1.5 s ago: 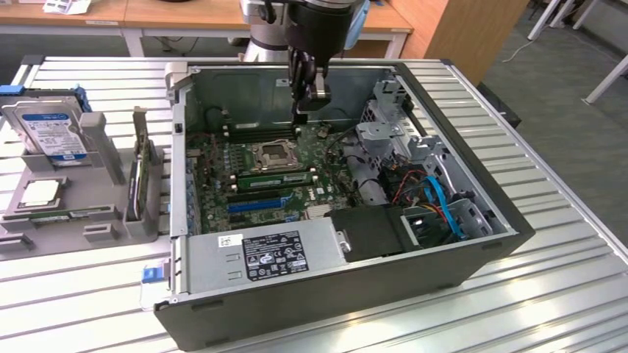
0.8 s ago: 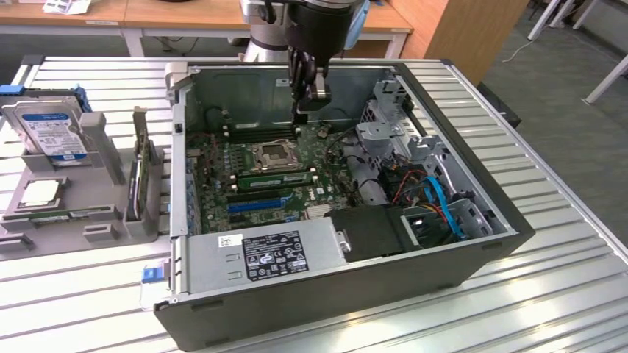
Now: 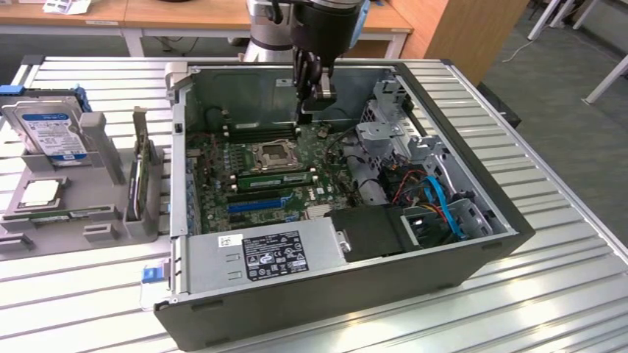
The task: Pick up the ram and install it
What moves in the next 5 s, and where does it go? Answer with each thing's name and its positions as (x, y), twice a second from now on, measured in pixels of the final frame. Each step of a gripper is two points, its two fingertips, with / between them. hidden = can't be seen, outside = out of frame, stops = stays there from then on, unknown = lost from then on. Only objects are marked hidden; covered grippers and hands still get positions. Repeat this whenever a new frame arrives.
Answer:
black robot gripper: (304, 124)/(303, 120) (307, 123)/(306, 119) (310, 123)/(309, 119) (314, 123)/(313, 119) (317, 123)/(316, 119) (319, 123)/(318, 119) (321, 123)/(320, 119) stops

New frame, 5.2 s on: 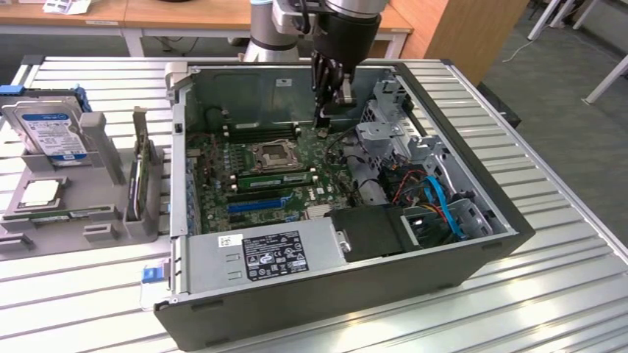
black robot gripper: (323, 127)/(322, 124) (322, 131)/(321, 127) (321, 135)/(320, 131) (321, 139)/(320, 135) (320, 141)/(319, 137) (319, 142)/(318, 138) (319, 144)/(318, 140) (318, 145)/(318, 141) (318, 147)/(317, 143) stops

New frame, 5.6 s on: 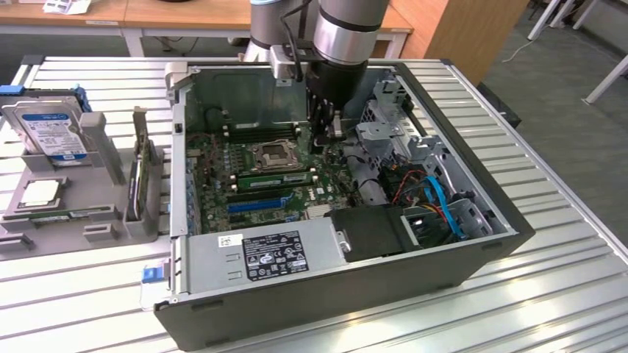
black robot gripper: (317, 154)/(316, 150) (316, 156)/(315, 152) (315, 158)/(314, 154) (315, 160)/(314, 156) (314, 162)/(313, 158) (313, 164)/(312, 160) (313, 166)/(312, 162) stops

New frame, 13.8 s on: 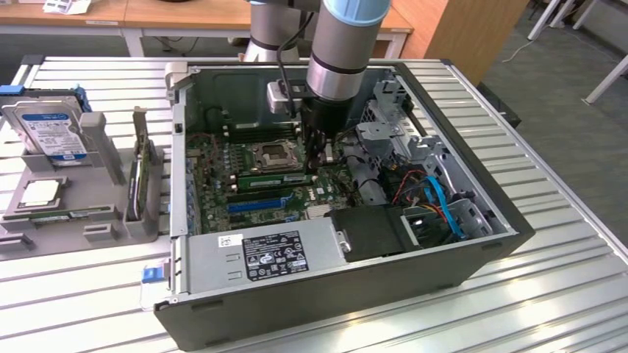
black robot gripper: (310, 175)/(309, 171) (310, 173)/(309, 169) (311, 171)/(310, 167) (311, 170)/(310, 166) (311, 168)/(310, 164) (311, 168)/(310, 164) (310, 168)/(309, 164) (306, 168)/(305, 164) (300, 169)/(299, 165) (293, 170)/(292, 166) (286, 170)/(285, 166)

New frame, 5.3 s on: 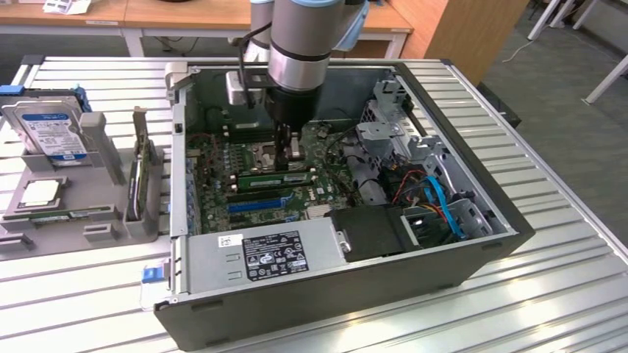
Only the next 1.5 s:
black robot gripper: (282, 171)/(281, 167) (277, 171)/(276, 167) (272, 172)/(271, 168) (267, 172)/(266, 169)

